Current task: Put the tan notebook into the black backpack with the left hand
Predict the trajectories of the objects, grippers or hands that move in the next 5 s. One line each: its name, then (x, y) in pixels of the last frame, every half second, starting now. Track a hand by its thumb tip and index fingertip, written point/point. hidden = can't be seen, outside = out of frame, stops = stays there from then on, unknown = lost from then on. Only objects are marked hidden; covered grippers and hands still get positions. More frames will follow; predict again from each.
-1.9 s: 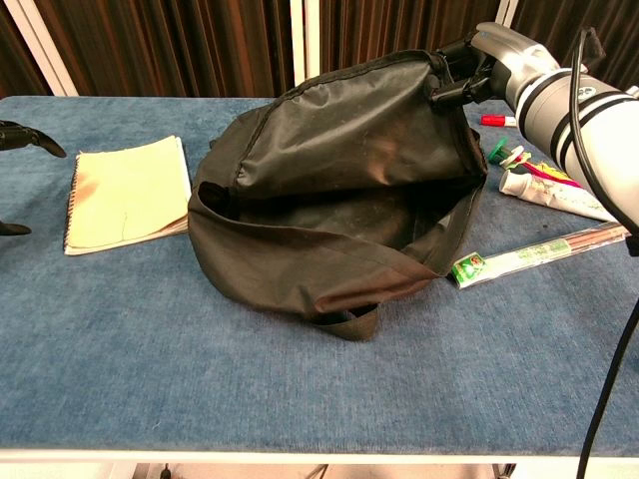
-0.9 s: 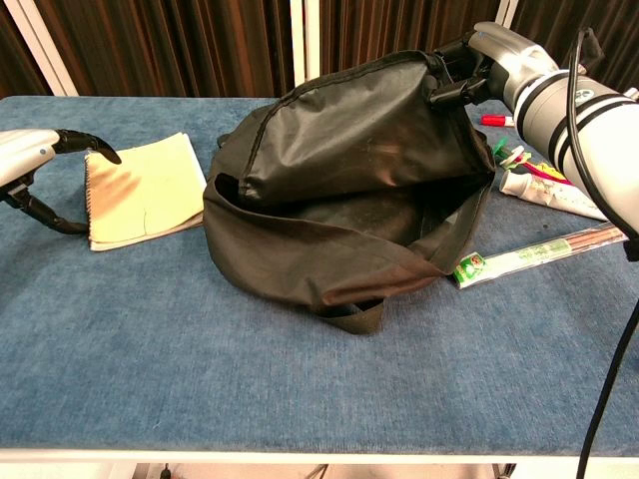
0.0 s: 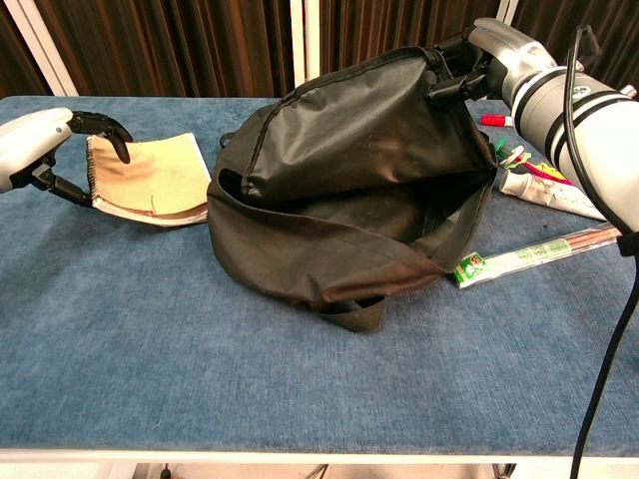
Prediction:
tan spiral notebook: (149, 181) (149, 180) (140, 172) (85, 139) (85, 125) (122, 120) (232, 125) (316, 165) (297, 177) (345, 188) (339, 185)
black backpack: (349, 187) (349, 187) (349, 181) (348, 174) (346, 165) (342, 158) (335, 154) (332, 153) (321, 151) (318, 151) (314, 151)
left robot hand: (114, 205)/(127, 163) (113, 204)/(112, 172) (107, 191)/(87, 167) (52, 152)/(18, 130) (38, 143)/(7, 114) (70, 140)/(36, 109) (178, 144)/(140, 118) (255, 180)/(232, 150) (250, 202)/(229, 175) (295, 204)/(274, 179) (293, 201)/(275, 173)
right robot hand: (428, 94)/(419, 63) (429, 94)/(420, 63) (427, 79)/(418, 47) (422, 58)/(414, 25) (399, 24)/(393, 9) (384, 4)/(379, 0) outside outside outside outside outside

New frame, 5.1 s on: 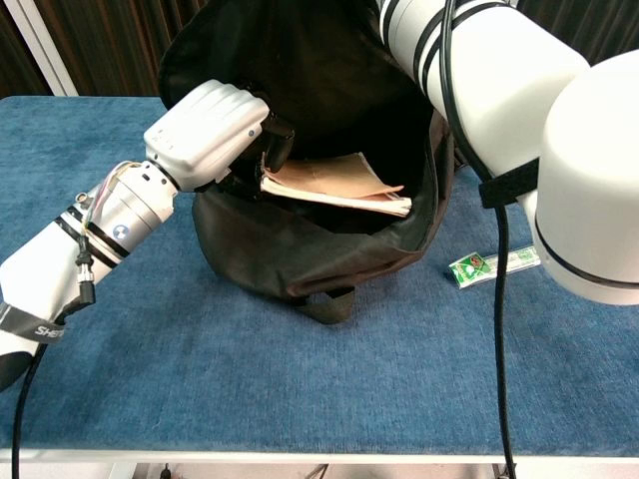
tan spiral notebook: (333, 184) (325, 191) (321, 195) (321, 195) (321, 195) (322, 192) (322, 182) (317, 177) (316, 176) (316, 177) hidden
black backpack: (313, 151) (311, 151) (310, 151) (313, 151) (315, 152) (314, 151) (310, 146) (309, 144) (309, 145) (310, 167) (311, 178)
left robot hand: (290, 200)/(272, 172) (264, 207)/(272, 152) (227, 202)/(243, 117) (250, 224)/(273, 125) (291, 238)/(319, 153) (303, 236)/(327, 161) (311, 222)/(329, 151) (289, 217)/(304, 145) (172, 210)/(183, 136) outside outside
right robot hand: outside outside (306, 0)/(300, 0) (307, 2)/(301, 0) (313, 3)/(305, 0) (312, 5)/(305, 0) (304, 8)/(297, 0) (305, 6)/(298, 0) (312, 13)/(303, 0) (291, 96)/(269, 62) (369, 158)/(340, 55)

